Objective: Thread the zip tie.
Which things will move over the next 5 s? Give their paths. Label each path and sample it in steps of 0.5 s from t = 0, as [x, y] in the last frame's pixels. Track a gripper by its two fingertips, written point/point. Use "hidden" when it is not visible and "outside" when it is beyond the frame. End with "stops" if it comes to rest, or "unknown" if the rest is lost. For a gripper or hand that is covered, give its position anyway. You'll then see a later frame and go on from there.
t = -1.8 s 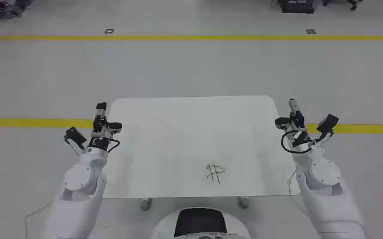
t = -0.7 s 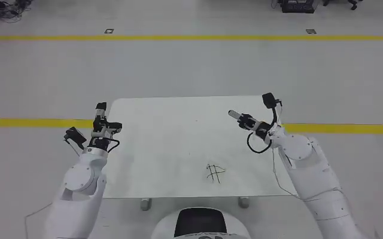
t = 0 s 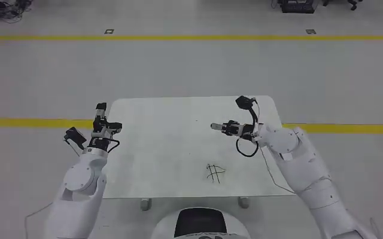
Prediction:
robot's right gripper: [211, 125]/[228, 127] [203, 152]/[227, 142] [203, 163]/[230, 149] [202, 166]/[229, 153] [204, 167]/[232, 156] [203, 168]/[233, 159] [201, 170]/[230, 160] [200, 170]/[228, 161] [199, 170]/[227, 160] [202, 171]/[226, 163] [206, 173]/[221, 168]

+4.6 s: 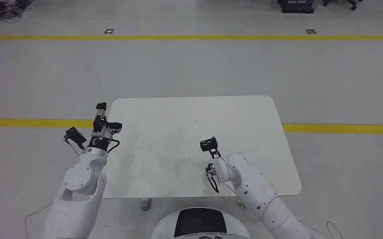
robot's right gripper: [203, 171]/[223, 165] [206, 173]/[221, 168] [208, 172]/[219, 169] [209, 173]/[218, 170] [212, 173]/[216, 172] [214, 171]/[214, 171] [210, 173]/[217, 171] [207, 171]/[217, 167] stops

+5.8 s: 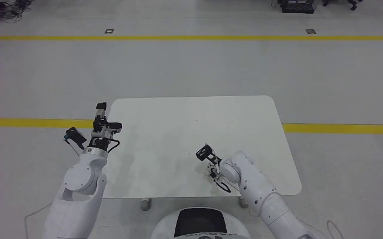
black zip tie: [215, 173] [215, 173] [215, 173] [215, 173] [214, 173] [213, 173] [216, 169] [219, 166] [220, 163] [218, 157] [219, 150]
robot's left gripper: [116, 125]/[102, 104] [116, 125]/[102, 104] [116, 125]/[102, 104] [116, 125]/[102, 104] [116, 125]/[102, 104] [116, 125]/[102, 104] [116, 125]/[102, 104] [116, 125]/[102, 104] [116, 125]/[102, 104] [116, 125]/[102, 104] [137, 117]/[139, 101]
robot's right gripper: [209, 174]/[217, 166] [209, 173]/[216, 166] [209, 176]/[216, 168] [209, 176]/[215, 168] [211, 175]/[216, 169] [213, 172]/[213, 171] [216, 168]/[216, 168] [220, 164]/[220, 164] [219, 163]/[219, 163] [216, 153]/[217, 153] [219, 148]/[219, 148]

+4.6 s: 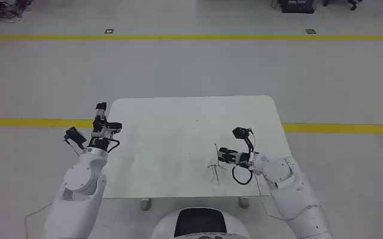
black zip tie: [217, 155] [219, 148] [217, 143] [218, 139] [219, 135] [218, 133] [217, 132] [215, 133] [211, 136] [211, 137] [211, 140]
robot's left gripper: [116, 125]/[102, 104] [147, 119]/[155, 106] [167, 121]/[184, 119] [180, 124]/[203, 131] [190, 129]/[211, 159] [199, 134]/[214, 169] [198, 133]/[211, 167] [200, 132]/[212, 165] [205, 128]/[214, 162] [205, 127]/[210, 161] [205, 126]/[209, 160]
robot's right gripper: [216, 153]/[217, 153] [219, 146]/[219, 146] [217, 141]/[217, 141] [217, 138]/[217, 138] [219, 132]/[219, 133] [217, 131]/[217, 131] [216, 130]/[216, 130] [214, 131]/[214, 131] [211, 133]/[211, 133] [211, 136]/[211, 137] [210, 138]/[210, 138]

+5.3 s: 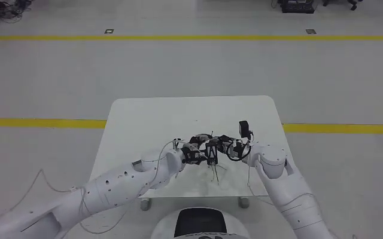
black zip tie: [211, 140] [211, 141] [209, 140] [208, 140] [203, 139] [197, 138] [197, 139] [197, 139] [198, 141] [204, 148] [206, 150]
robot's left gripper: [206, 131]/[209, 157] [208, 138]/[209, 149] [209, 143]/[209, 145] [207, 140]/[207, 140] [203, 138]/[203, 138] [197, 136]/[197, 136] [197, 134]/[197, 134] [197, 138]/[197, 138] [194, 140]/[194, 140] [197, 143]/[197, 143] [198, 146]/[198, 146]
robot's right gripper: [209, 138]/[209, 139] [210, 139]/[210, 139] [209, 140]/[209, 140] [209, 137]/[211, 144] [218, 127]/[221, 149] [224, 132]/[227, 148] [227, 139]/[227, 151] [230, 143]/[224, 154] [230, 144]/[222, 156] [230, 144]/[219, 155] [227, 146]/[215, 157]

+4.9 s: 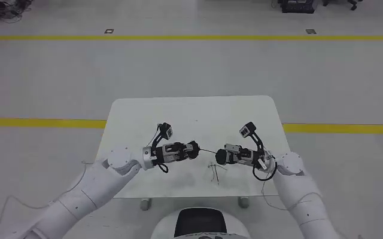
robot's left gripper: [198, 147]/[198, 147] [198, 145]/[198, 145] [197, 147]/[197, 147] [198, 147]/[197, 147] [198, 147]/[198, 147] [198, 148]/[198, 148] [198, 149]/[198, 149] [199, 149]/[199, 149] [198, 154]/[195, 142] [195, 160]/[190, 136] [203, 176]/[203, 151]
robot's right gripper: [227, 146]/[216, 157] [227, 146]/[214, 157] [228, 147]/[213, 157] [219, 151]/[214, 155] [218, 152]/[216, 154] [219, 151]/[216, 153] [219, 151]/[216, 152] [217, 152]/[217, 152] [218, 152]/[217, 153] [218, 153]/[218, 153] [220, 156]/[220, 156]

